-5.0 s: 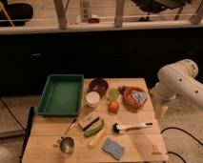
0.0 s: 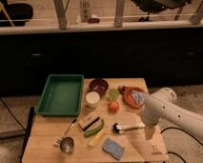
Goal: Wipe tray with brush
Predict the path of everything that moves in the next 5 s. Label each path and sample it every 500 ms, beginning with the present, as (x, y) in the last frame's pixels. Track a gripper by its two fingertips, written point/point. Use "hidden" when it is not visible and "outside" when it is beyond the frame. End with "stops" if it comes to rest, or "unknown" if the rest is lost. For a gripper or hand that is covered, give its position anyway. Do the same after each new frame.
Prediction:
robot's right gripper: (148, 139)/(138, 116) (147, 139)/(137, 117) (147, 140)/(136, 118) (146, 140)/(136, 119) (145, 141)/(136, 120) (145, 141)/(136, 120) (144, 139)/(136, 122) (144, 136)/(140, 126) (144, 130)/(143, 129) (145, 127)/(145, 126) (147, 123)/(147, 121)

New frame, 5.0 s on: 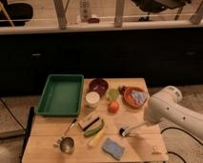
white dish brush with black bristles: (135, 127) (132, 125) (128, 122) (124, 120) (121, 117) (117, 114) (113, 112) (110, 109) (106, 107) (103, 104) (99, 101)
robot's right gripper: (147, 123)/(147, 121) (145, 121)/(144, 119) (142, 119)/(141, 117) (140, 116)/(140, 115) (136, 114)/(136, 112) (132, 111)/(131, 109) (127, 108)/(126, 106) (120, 106)/(119, 104) (114, 104)/(113, 102) (110, 101)/(109, 100) (104, 99)/(104, 97)

